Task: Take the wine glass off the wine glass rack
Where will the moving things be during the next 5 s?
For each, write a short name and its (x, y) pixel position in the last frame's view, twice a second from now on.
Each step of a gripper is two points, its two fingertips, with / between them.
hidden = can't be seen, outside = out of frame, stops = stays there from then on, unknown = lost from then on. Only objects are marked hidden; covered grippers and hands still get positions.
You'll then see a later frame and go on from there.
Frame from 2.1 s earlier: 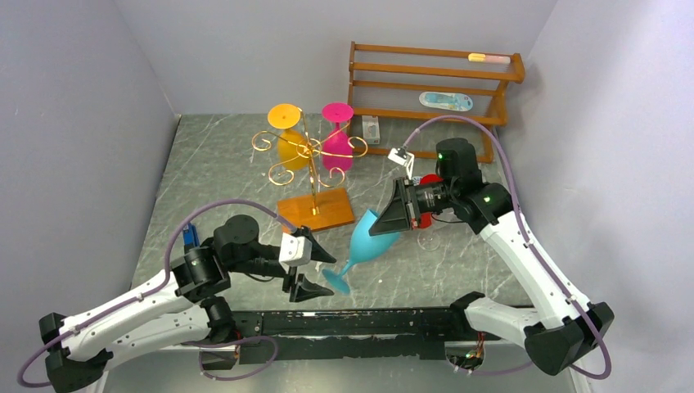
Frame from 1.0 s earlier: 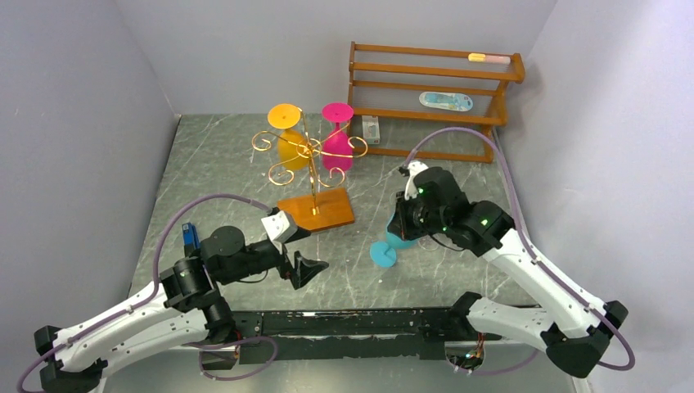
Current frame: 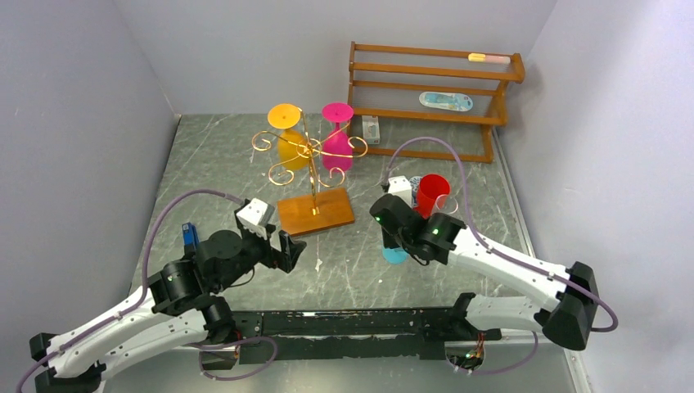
robot's left gripper: (276, 226)/(305, 242) (262, 231)/(294, 238) (254, 225)/(288, 231) (239, 217)/(276, 221) (202, 201)/(237, 193) (184, 146)/(216, 136) (227, 117)/(243, 112) (256, 111)/(268, 108) (268, 120)/(276, 118) (275, 114)/(281, 113) (278, 112)/(280, 112)
robot's right gripper: (388, 231)/(388, 231) (395, 223)/(395, 223) (394, 214)/(400, 213) (379, 202)/(401, 198) (382, 205)/(405, 202) (382, 207)/(410, 204) (380, 222)/(405, 216) (377, 224)/(403, 219) (376, 229)/(401, 226) (377, 231)/(401, 229) (375, 233)/(400, 232)

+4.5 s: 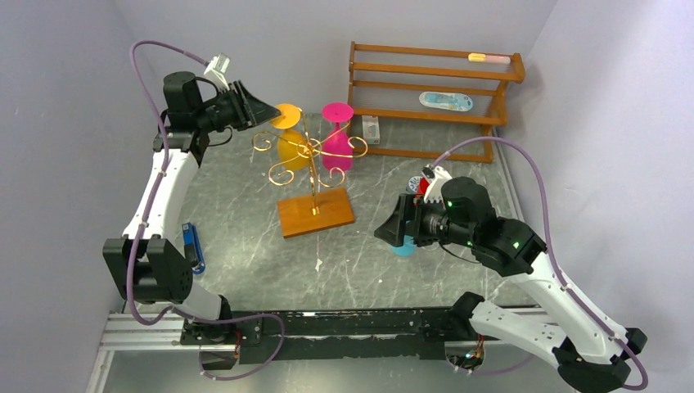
yellow wine glass: (291, 139) (290, 137) (290, 134) (288, 129) (287, 128) (286, 136) (292, 137) (289, 122) (293, 112) (295, 110) (301, 113)
robot's left gripper: (275, 114)/(281, 113) (278, 112)/(280, 112) (278, 111)/(279, 111) (280, 109)/(281, 109) (281, 108)/(281, 108) (279, 111)/(281, 110) (279, 117)/(282, 116) (283, 113)/(283, 113) (285, 105)/(285, 105) stops

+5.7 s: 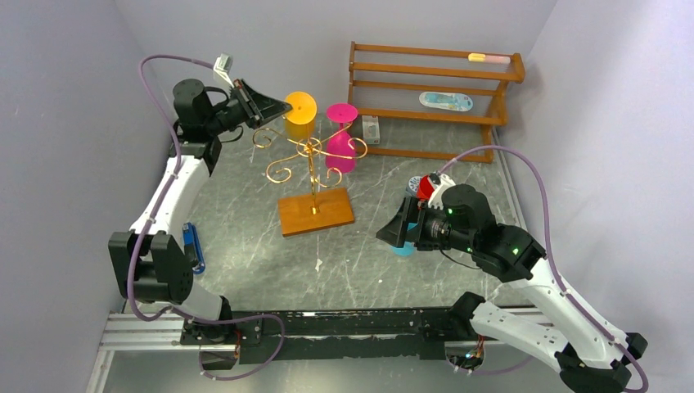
yellow wine glass: (300, 115) (296, 119) (292, 124) (272, 119) (227, 120) (220, 177) (254, 207) (289, 224) (314, 236) (331, 241) (335, 241)
robot's left gripper: (292, 108)/(292, 108) (289, 109)/(289, 109) (285, 115)/(285, 115) (261, 108)/(261, 108) (223, 108)/(223, 108) (226, 163)/(226, 163) (258, 199)/(258, 199) (289, 221)/(289, 221) (307, 234)/(307, 234) (323, 241)/(323, 241) (325, 242)/(325, 242)
robot's right gripper: (379, 233)/(403, 235) (379, 234)/(404, 236) (379, 234)/(403, 236) (379, 234)/(403, 236) (381, 234)/(405, 236) (378, 235)/(402, 236) (379, 230)/(401, 232) (373, 225)/(394, 228) (355, 235)/(368, 235) (341, 247)/(348, 246) (343, 247)/(343, 247)

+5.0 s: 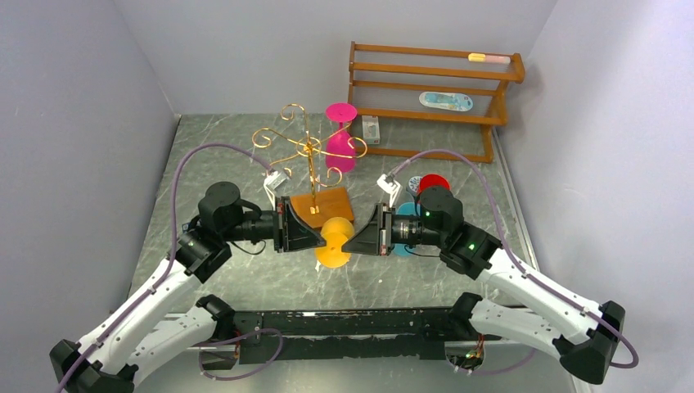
yellow wine glass: (335, 241) (336, 245) (337, 244) (339, 235) (333, 240) (332, 235) (334, 234) (340, 242) (342, 244) (348, 243) (354, 240)
robot's left gripper: (325, 242)/(325, 242) (326, 247)/(328, 254) (334, 248)/(336, 251) (337, 251)/(337, 252) (332, 260)/(332, 260) (324, 264)/(325, 265) (324, 267)/(324, 268) (323, 278)/(323, 278) stops
robot's right gripper: (342, 247)/(343, 247) (347, 244)/(347, 244) (348, 243)/(348, 243) (350, 245)/(351, 244) (354, 240)/(359, 239) (369, 223)/(383, 223) (358, 223)/(374, 221) (355, 215)/(366, 213) (353, 223)/(358, 222) (355, 223)/(357, 222) (359, 224)/(359, 224)

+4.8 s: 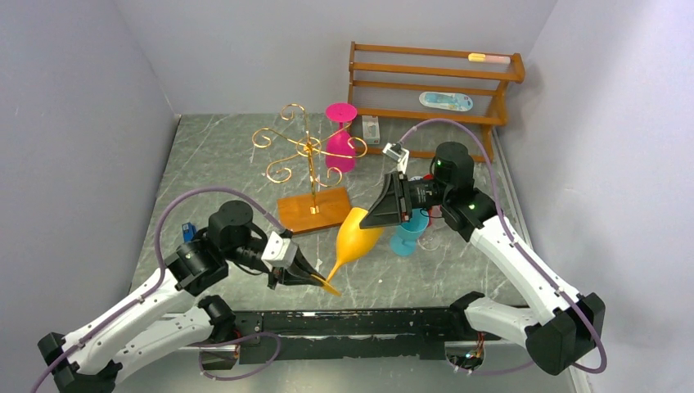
yellow wine glass: (354, 241) (355, 239) (355, 238) (355, 237) (356, 241) (366, 240) (391, 243) (399, 245) (377, 230) (368, 214) (371, 212)
robot's left gripper: (324, 281)/(323, 281) (322, 278)/(322, 278) (321, 276)/(321, 276) (320, 274)/(320, 275) (319, 254)/(317, 281) (314, 246)/(315, 276) (310, 233)/(318, 269) (304, 223)/(316, 258) (297, 217)/(313, 250) (291, 214)/(309, 246) (289, 213)/(308, 246)
robot's right gripper: (359, 224)/(359, 223) (359, 223)/(359, 223) (359, 222)/(358, 221) (359, 222)/(359, 222) (361, 226)/(361, 226) (367, 228)/(367, 228) (394, 231)/(394, 231) (405, 235)/(405, 235) (363, 229)/(363, 229) (355, 210)/(356, 210) (360, 206)/(360, 206)

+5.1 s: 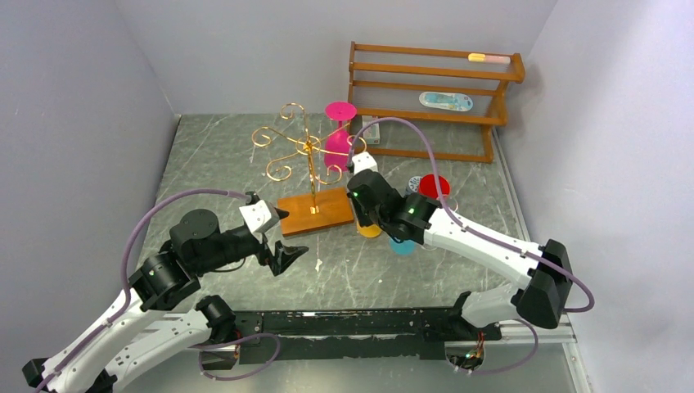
yellow wine glass: (371, 212) (373, 223) (373, 230) stops
robot's right gripper: (360, 207)/(361, 207) (362, 217)/(362, 217) (364, 231)/(365, 230) (355, 228)/(364, 223) (362, 215)/(381, 208) (375, 161)/(396, 164) (356, 117)/(374, 125) (343, 110)/(353, 117) (347, 109)/(348, 109) (348, 109)/(348, 109) (355, 106)/(355, 106)

